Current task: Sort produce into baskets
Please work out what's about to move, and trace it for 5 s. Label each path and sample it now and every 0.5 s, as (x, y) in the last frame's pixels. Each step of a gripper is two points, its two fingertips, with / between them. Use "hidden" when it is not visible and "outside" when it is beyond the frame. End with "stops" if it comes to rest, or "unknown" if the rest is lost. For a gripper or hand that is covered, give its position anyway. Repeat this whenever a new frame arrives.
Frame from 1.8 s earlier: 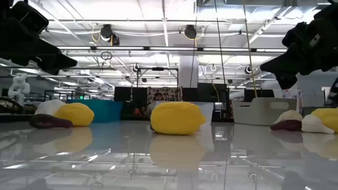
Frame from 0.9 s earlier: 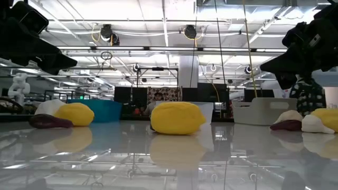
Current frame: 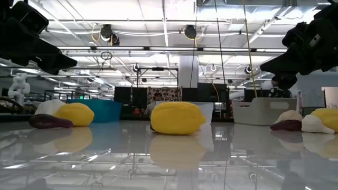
robot's left gripper: (75, 65)/(56, 53) (75, 65)/(56, 53) (75, 65)/(56, 53) (75, 65)/(56, 53) (86, 39)/(75, 21) (85, 10)/outside (121, 25)/(122, 7) (100, 58)/(99, 48) (94, 93)/(92, 93) (80, 109)/(76, 112) (77, 118)/(74, 122)
robot's right gripper: (260, 69)/(260, 69) (260, 69)/(260, 69) (260, 69)/(260, 69) (255, 56)/(255, 56) (265, 35)/(265, 35) (259, 39)/(259, 39) (255, 17)/(255, 17) (222, 10)/(217, 13) (204, 14)/(197, 19) (206, 19)/(197, 23) (206, 19)/(197, 22)

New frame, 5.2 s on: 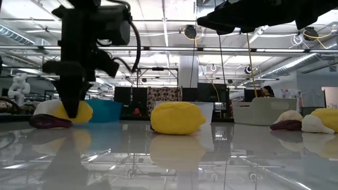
yellow lemon: (72, 112) (104, 77) (95, 84) hidden hidden hidden hidden hidden hidden hidden hidden
yellow lemon: (177, 118) (177, 118) (177, 118) (177, 118) (177, 118) (177, 118) (177, 118) (177, 118) (177, 118) (169, 97) (146, 43)
robot's left gripper: (78, 114)/(74, 116) (103, 79)/(108, 80) (92, 87)/(100, 88) (91, 87)/(103, 88) (111, 78)/(120, 69) (144, 21)/outside (183, 60)/(184, 37) (182, 106)/(186, 105) (182, 118)/(187, 120) (192, 95)/(196, 91) (147, 46)/(154, 43)
robot's right gripper: (205, 18)/(197, 22) (203, 21)/(196, 24) (202, 26)/(196, 29) (202, 29)/(196, 33) (204, 23)/(197, 31) (205, 1)/(197, 12) outside outside outside/(251, 4) outside/(249, 4) outside/(265, 8)

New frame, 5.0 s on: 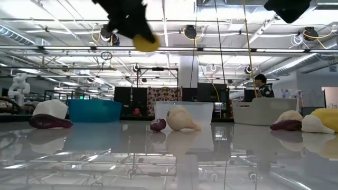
yellow lemon: (146, 43) (105, 77) (96, 81) hidden hidden hidden hidden hidden hidden hidden hidden
robot's left gripper: (147, 46)/(154, 43) (104, 77)/(111, 80) (95, 81)/(101, 84) (94, 80)/(105, 85) (111, 85)/(123, 83) (170, 41)/(176, 24) (226, 60)/(239, 47) (283, 82)/(310, 77) (296, 85)/(327, 78) (302, 86)/(336, 77) (303, 92)/outside
robot's right gripper: outside/(265, 8) outside/(269, 18) (282, 20)/(271, 38) (291, 16)/(278, 36) (306, 23)/(290, 43) (329, 31)/(311, 51) outside outside outside outside outside

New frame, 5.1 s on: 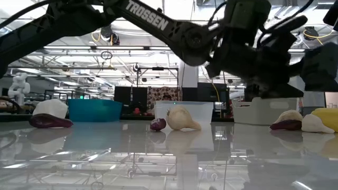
yellow lemon: (327, 120) (327, 120) (327, 120) (329, 120) (330, 120) (327, 113) (298, 84) (212, 59) (148, 57) (104, 84) hidden
white garlic bulb: (315, 125) (315, 125) (315, 125) (312, 125) (309, 125) (304, 124) stops
robot's left gripper: (305, 95)/outside (306, 105)/outside (308, 118)/outside (310, 122)/outside (317, 122)/(335, 122) (318, 107)/(331, 106) (283, 77)/(292, 75) (208, 43)/(210, 42) (143, 50)/(145, 50) (102, 76)/(103, 77) (93, 87)/(94, 91)
robot's right gripper: outside outside/(335, 31) outside/(335, 31) outside/(335, 31) outside/(334, 31) outside/(335, 31) outside/(335, 30) outside/(331, 29) outside/(331, 28) outside (332, 28)/(319, 45)

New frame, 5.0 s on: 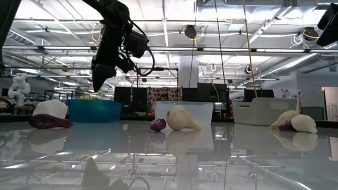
yellow lemon: hidden hidden hidden hidden hidden hidden hidden hidden hidden (23, 63) (77, 72)
robot's left gripper: (93, 87)/(94, 91) (95, 77)/(98, 76) (63, 51)/(62, 40) outside outside outside outside outside outside (44, 61)/(38, 59) (103, 68)/(107, 70)
robot's right gripper: (332, 28)/(319, 45) (314, 36)/(303, 48) (298, 43)/(289, 52) (268, 47)/(262, 52) (257, 47)/(252, 52) (257, 48)/(253, 54) (259, 48)/(255, 55) (259, 48)/(255, 55) (259, 48)/(255, 55) (259, 47)/(257, 55) (299, 47)/(294, 61)

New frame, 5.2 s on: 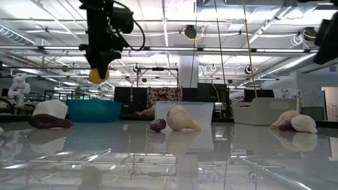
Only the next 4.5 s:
robot's left gripper: (97, 76)/(102, 78) (97, 78)/(105, 82) (129, 78)/(136, 71) outside outside outside outside outside outside (316, 4)/outside
robot's right gripper: (327, 45)/(318, 63) outside/(337, 81) outside outside outside outside outside outside outside outside

